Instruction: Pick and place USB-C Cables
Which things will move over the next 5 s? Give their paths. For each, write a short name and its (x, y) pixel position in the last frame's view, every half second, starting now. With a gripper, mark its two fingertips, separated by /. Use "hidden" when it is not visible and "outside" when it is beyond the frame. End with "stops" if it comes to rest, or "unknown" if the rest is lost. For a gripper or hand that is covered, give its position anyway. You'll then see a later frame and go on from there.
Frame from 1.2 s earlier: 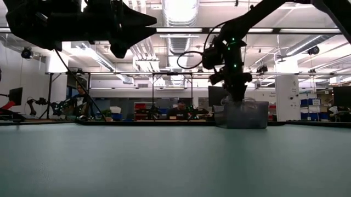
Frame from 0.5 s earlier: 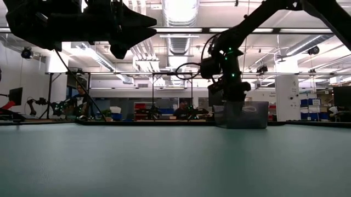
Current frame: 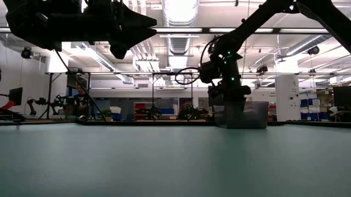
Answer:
robot's left gripper: (154, 30)/(154, 22) (154, 30)/(155, 23) (154, 30)/(154, 22) (147, 16)/(146, 9) (121, 19)/(121, 18) (93, 29)/(93, 28) (84, 24)/(84, 24) (86, 26)/(86, 26) (88, 29)/(88, 29) (91, 37)/(91, 37) (93, 43)/(93, 43)
robot's right gripper: (239, 121)/(238, 121) (239, 121)/(238, 121) (237, 113)/(236, 113) (220, 87)/(220, 89) (210, 58)/(209, 58) (231, 50)/(230, 50) (248, 46)/(247, 46) (260, 46)/(259, 47) (272, 30)/(271, 30) (274, 27)/(272, 27) (276, 33)/(275, 34)

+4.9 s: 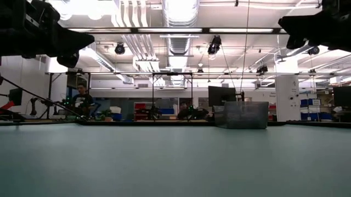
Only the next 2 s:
robot's left gripper: (92, 42)/(92, 42) (94, 49)/(94, 49) (95, 55)/(95, 55) (96, 63)/(96, 63) (97, 73)/(97, 73)
robot's right gripper: (277, 31)/(275, 32) (276, 35)/(274, 36) (270, 61)/(269, 62) (271, 65)/(270, 65) (271, 65)/(270, 66)

